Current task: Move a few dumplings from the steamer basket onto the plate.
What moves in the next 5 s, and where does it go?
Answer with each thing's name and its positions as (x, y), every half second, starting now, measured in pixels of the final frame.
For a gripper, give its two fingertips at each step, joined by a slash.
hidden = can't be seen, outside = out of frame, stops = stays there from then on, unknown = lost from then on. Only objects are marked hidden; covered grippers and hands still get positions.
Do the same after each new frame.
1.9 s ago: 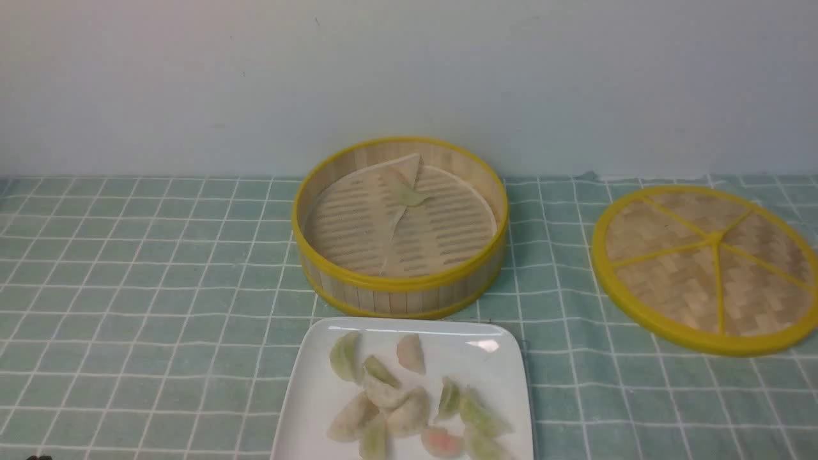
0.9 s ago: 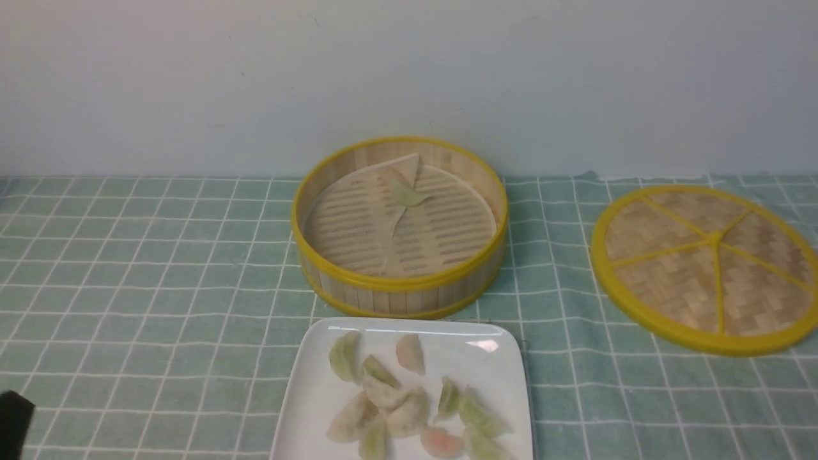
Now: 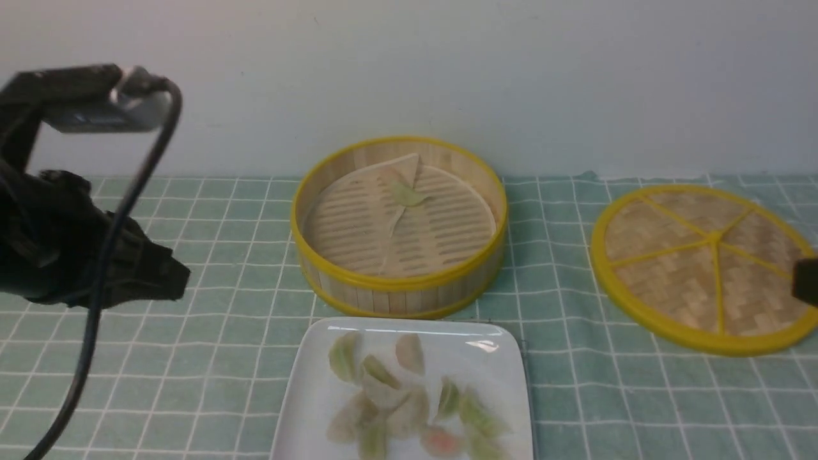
green dumpling: (408, 195) (408, 195) (408, 195) hidden hidden hidden hidden (408, 195) (402, 196) (386, 191) (363, 152)
robot's left gripper: (172, 280)/(172, 280) (174, 296)/(174, 296) (129, 305)/(129, 305) (111, 310)/(111, 310) (111, 304)/(111, 304) (111, 303)/(111, 303) (219, 210)/(219, 210) (383, 167)/(383, 167) (395, 177)/(425, 189) (400, 196)/(407, 199) (388, 152)/(397, 155)
robot's right gripper: (814, 283)/(815, 283) (563, 143)/(564, 143) (431, 155)/(432, 155) (410, 194)/(429, 181) (401, 214)/(434, 191) (410, 229)/(443, 207) (460, 143)/(490, 131) (574, 193)/(574, 193) (569, 197)/(569, 197) (569, 197)/(569, 197) (563, 198)/(563, 198)

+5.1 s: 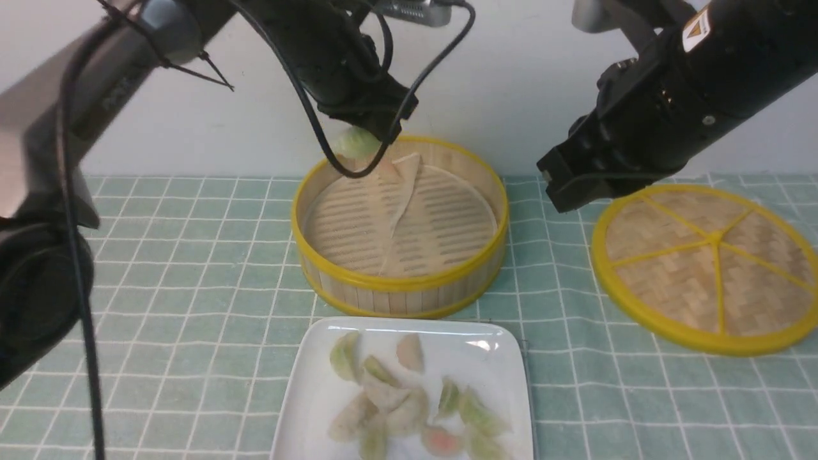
green dumpling: (358, 143) (354, 359) (389, 371) (389, 371) (389, 371) (389, 371) (389, 371) hidden hidden hidden hidden
pale pink dumpling: (387, 171) (387, 171) (387, 171) hidden hidden hidden (382, 141) hidden hidden hidden hidden
robot's left gripper: (383, 132)/(391, 135) (380, 346)/(389, 351) (394, 312)/(427, 333) (379, 128)/(382, 129) (383, 165)/(415, 176) (392, 169)/(406, 173) (379, 126)/(393, 130) (410, 185)/(426, 191) outside (385, 424)/(417, 455) (341, 297)/(341, 297)
robot's right gripper: (562, 198)/(562, 198) (561, 198)/(561, 198) (551, 201)/(551, 201) (546, 201)/(546, 201) (543, 202)/(543, 202) (543, 202)/(543, 202) (535, 201)/(536, 201) (673, 168)/(673, 168) (785, 220)/(785, 220) outside outside

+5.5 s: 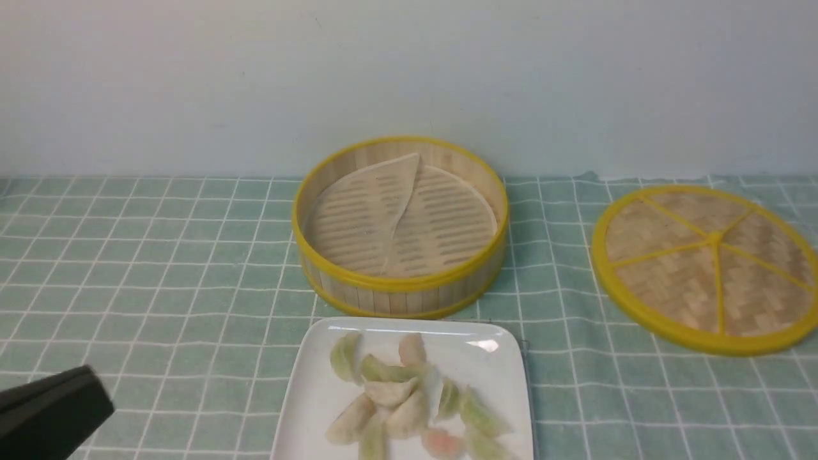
robot's left gripper: (110, 392)/(110, 392) (45, 441)/(45, 441) (46, 439)/(46, 439) (83, 437)/(83, 437) outside stops

